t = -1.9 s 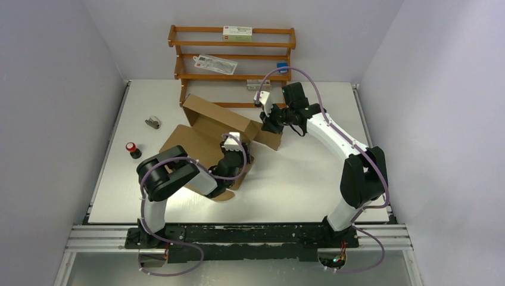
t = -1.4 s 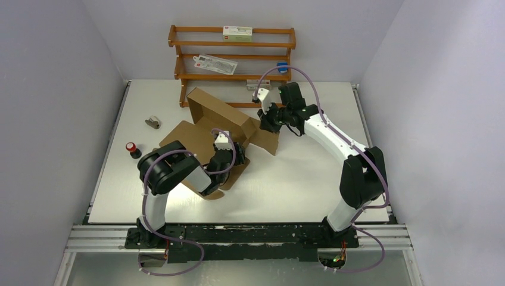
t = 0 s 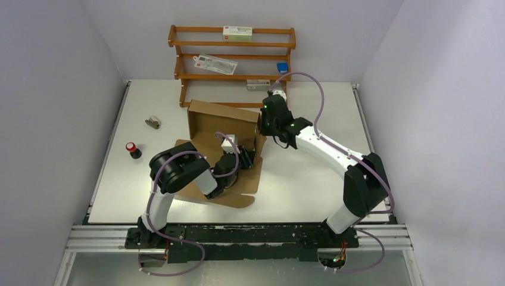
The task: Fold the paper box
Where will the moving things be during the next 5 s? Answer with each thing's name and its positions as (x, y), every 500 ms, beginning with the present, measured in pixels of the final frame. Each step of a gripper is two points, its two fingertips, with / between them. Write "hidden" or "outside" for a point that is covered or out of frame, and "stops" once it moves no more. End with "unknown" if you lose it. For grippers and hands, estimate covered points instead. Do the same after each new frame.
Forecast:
brown cardboard box: (221, 154) (220, 156) (219, 156) (221, 162) (225, 171) (227, 174) stops
robot's left gripper: (249, 152)/(256, 152) (247, 156)/(254, 157) (240, 157)/(249, 157) (234, 164)/(241, 165) (247, 172)/(251, 172) stops
robot's right gripper: (260, 128)/(261, 128) (254, 125)/(262, 126) (253, 127)/(261, 128) (256, 132)/(258, 132) (256, 131)/(258, 132) (258, 135)/(262, 136) (259, 135)/(265, 135) (256, 140)/(266, 138) (259, 142)/(267, 137) (280, 117)/(291, 115) (278, 125)/(287, 122)

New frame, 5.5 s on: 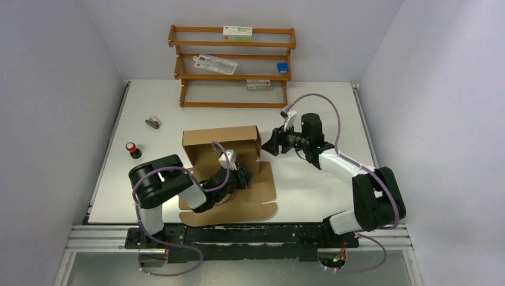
robot's left gripper: (250, 173)/(253, 173) (250, 173)/(253, 173) (251, 173)/(253, 174) (251, 173)/(254, 174) (246, 177)/(253, 178) (246, 168)/(259, 173) (215, 122)/(237, 126) (218, 106)/(237, 110) (228, 123)/(240, 126) (228, 124)/(238, 127) (222, 122)/(231, 123)
robot's right gripper: (261, 147)/(269, 141) (253, 157)/(262, 148) (250, 151)/(257, 143) (248, 147)/(253, 142) (246, 147)/(250, 143) (245, 147)/(249, 143) (245, 148)/(249, 144) (244, 150)/(248, 145) (240, 145)/(245, 139) (237, 142)/(242, 135) (232, 136)/(238, 126)

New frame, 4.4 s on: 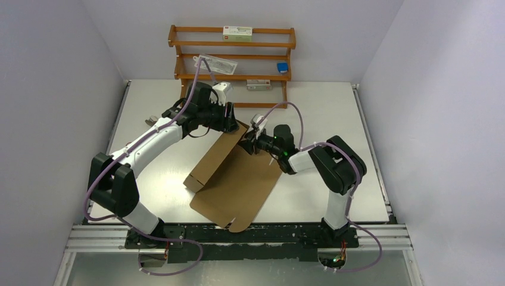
brown cardboard box: (233, 177) (231, 174) (226, 173) (217, 174) (216, 175) (219, 175) (223, 175) (227, 175) stops
robot's left gripper: (229, 125)/(239, 127) (222, 122)/(231, 123) (222, 121)/(229, 122) (221, 122)/(230, 122) (218, 122)/(227, 121) (221, 124)/(228, 123) (221, 123)/(229, 122) stops
robot's right gripper: (237, 142)/(242, 136) (233, 136)/(239, 127) (231, 133)/(234, 127) (234, 136)/(236, 132) (230, 136)/(234, 128) (224, 136)/(227, 129) (227, 131)/(230, 128) (228, 129)/(231, 127) (229, 132)/(231, 131) (233, 130)/(235, 129) (236, 128)/(238, 128)

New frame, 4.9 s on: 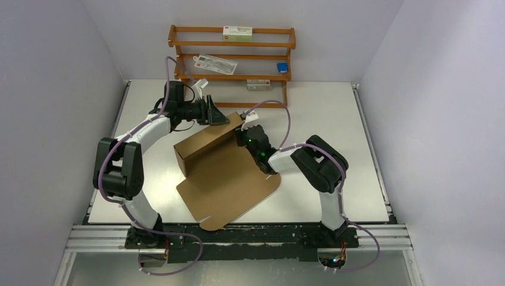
brown cardboard box: (225, 171) (229, 172) (231, 175) (232, 176) (232, 176) (232, 176) (232, 176) (232, 176) (231, 167) (230, 158) (230, 149)
robot's left gripper: (225, 123)/(230, 122) (225, 123)/(230, 122) (225, 129)/(231, 128) (222, 128)/(231, 127) (209, 110)/(228, 115) (226, 131)/(246, 144) (223, 134)/(234, 143) (221, 132)/(226, 137) (217, 134)/(220, 136) (214, 128)/(214, 128) (202, 136)/(203, 136)
robot's right gripper: (236, 128)/(238, 128) (236, 128)/(238, 127) (238, 137)/(245, 134) (236, 137)/(247, 133) (242, 141)/(261, 134) (264, 146)/(285, 144) (275, 147)/(296, 146) (282, 150)/(303, 151) (284, 147)/(305, 148) (285, 146)/(306, 147) (286, 123)/(310, 119)

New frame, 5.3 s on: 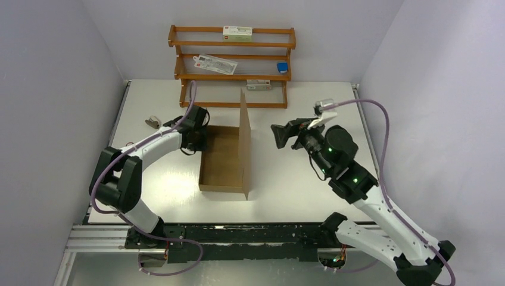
brown cardboard box: (226, 152) (230, 155) (232, 157) (232, 157) (235, 155) (248, 148) (241, 143) stops
robot's left gripper: (204, 149)/(205, 149) (204, 152)/(215, 150) (181, 125)/(203, 124) (156, 128)/(179, 127) (154, 129)/(177, 127) (152, 128)/(175, 126) (154, 127)/(176, 126) (164, 121)/(186, 124) (174, 111)/(193, 118) (184, 108)/(198, 120) (194, 109)/(201, 120)
robot's right gripper: (273, 124)/(296, 119) (254, 122)/(278, 113) (231, 125)/(255, 116) (231, 125)/(247, 118) (242, 120)/(242, 120) (234, 112)/(235, 111) (231, 106)/(231, 105) (232, 110)/(237, 93) (266, 111)/(282, 93) (285, 123)/(300, 106) (279, 123)/(286, 110)

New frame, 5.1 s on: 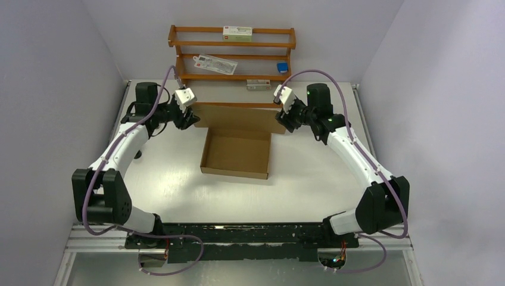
robot's left gripper: (195, 110)/(200, 119) (201, 114)/(202, 119) (201, 115)/(201, 116) (201, 111)/(201, 112) (203, 116)/(204, 116) (207, 118)/(208, 118) (208, 116)/(209, 116) (209, 116)/(210, 116) (210, 114)/(215, 112) (194, 118)/(206, 116) (188, 122)/(200, 123)
robot's right gripper: (278, 121)/(285, 109) (278, 116)/(281, 110) (278, 115)/(278, 115) (276, 115)/(276, 115) (274, 116)/(274, 116) (276, 117)/(276, 117) (276, 116)/(276, 116) (276, 116)/(276, 116) (277, 116)/(278, 116) (271, 113)/(284, 114) (276, 116)/(297, 113)

